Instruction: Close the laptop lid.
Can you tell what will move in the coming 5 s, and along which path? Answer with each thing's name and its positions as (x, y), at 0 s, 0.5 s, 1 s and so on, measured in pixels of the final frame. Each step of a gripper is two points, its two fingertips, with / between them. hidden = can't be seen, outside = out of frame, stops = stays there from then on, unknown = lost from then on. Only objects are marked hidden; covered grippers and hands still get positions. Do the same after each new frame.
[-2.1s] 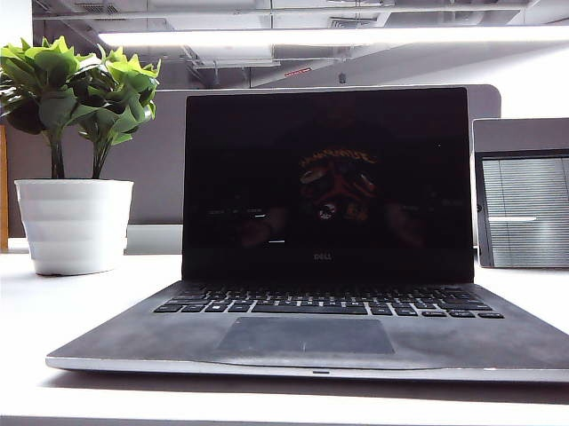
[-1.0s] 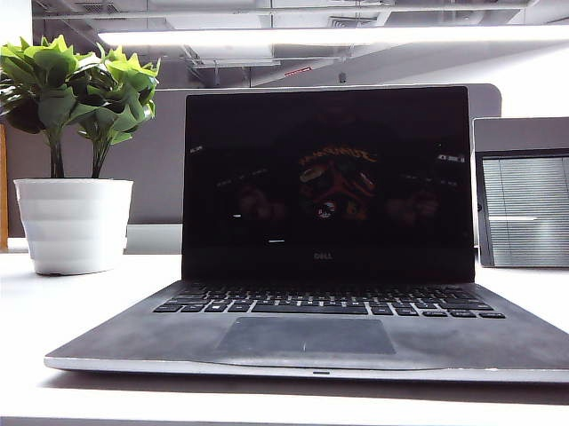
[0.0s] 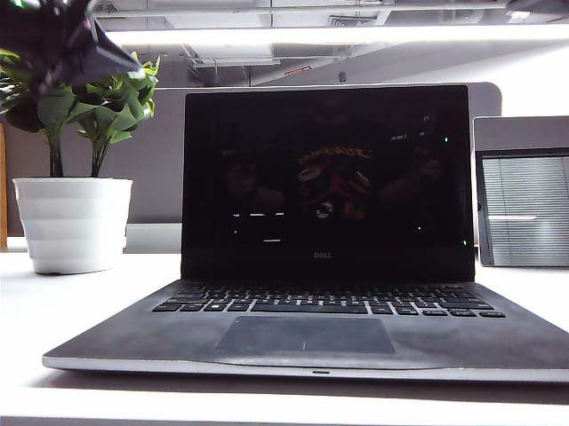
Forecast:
silver Dell laptop: (325, 248) (325, 248) (325, 248) (325, 245) (325, 241) (325, 234) (325, 232) (325, 235) (324, 254) (320, 302) (321, 322)
robot's left gripper: (134, 58)/(134, 58) (172, 116)/(172, 116) (195, 111)/(195, 111) (197, 115)/(197, 115) (198, 107)/(198, 107) (196, 107)/(196, 107) (189, 125)/(189, 125) (180, 143)/(180, 143) (164, 177)/(164, 177) (145, 228)/(145, 228) (138, 266)/(138, 266)
robot's right gripper: (509, 2)/(509, 2) (480, 92)/(480, 92) (472, 110)/(472, 110) (454, 109)/(454, 109) (448, 110)/(448, 110) (446, 124)/(446, 124) (450, 146)/(450, 146) (458, 170)/(458, 170) (473, 193)/(473, 193) (498, 261)/(498, 261) (515, 287)/(515, 287)

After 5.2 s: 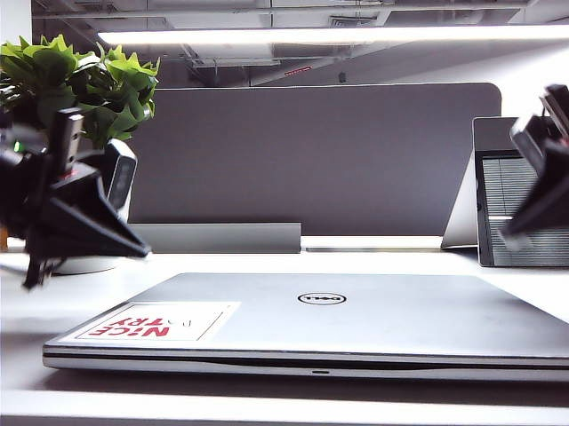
robot's left gripper: (143, 261)/(143, 261) (70, 53)/(70, 53) outside outside outside outside outside outside outside stops
robot's right gripper: (496, 245)/(496, 245) (536, 46)/(536, 46) outside stops

